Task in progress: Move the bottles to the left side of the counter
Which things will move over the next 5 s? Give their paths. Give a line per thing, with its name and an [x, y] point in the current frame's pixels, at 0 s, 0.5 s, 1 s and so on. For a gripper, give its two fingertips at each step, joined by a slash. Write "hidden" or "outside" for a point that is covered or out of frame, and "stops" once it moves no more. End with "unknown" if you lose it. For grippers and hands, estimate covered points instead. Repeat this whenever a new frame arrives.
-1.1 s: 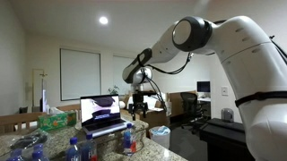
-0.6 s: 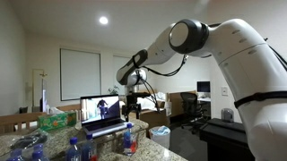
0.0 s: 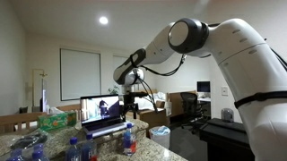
Fiji water bottle: [130, 140] [130, 140] [130, 140] [130, 140] [127, 141] [123, 142] [118, 143] [107, 144] [102, 145] [102, 146] [102, 148]
gripper: [135, 119]/[125, 122] [135, 121]/[125, 124] [135, 123]/[124, 127] [136, 125]/[125, 128] [133, 127]/[128, 129] [133, 128]/[128, 129] [124, 129]/[119, 130] [110, 130]/[104, 131] [106, 131]/[100, 132] [105, 133]/[99, 134] [106, 134]/[100, 135]

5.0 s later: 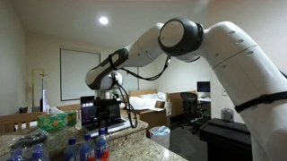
gripper: [106, 134]/[100, 135] [105, 134]/[99, 136] [104, 135]/[97, 136] [104, 136]/[97, 137] [104, 136]/[98, 137] [104, 136]/[97, 137] [103, 136]/[97, 137] [105, 132]/[92, 135] [110, 120]/[93, 123] [133, 110]/[119, 112] [154, 114]/[144, 117]

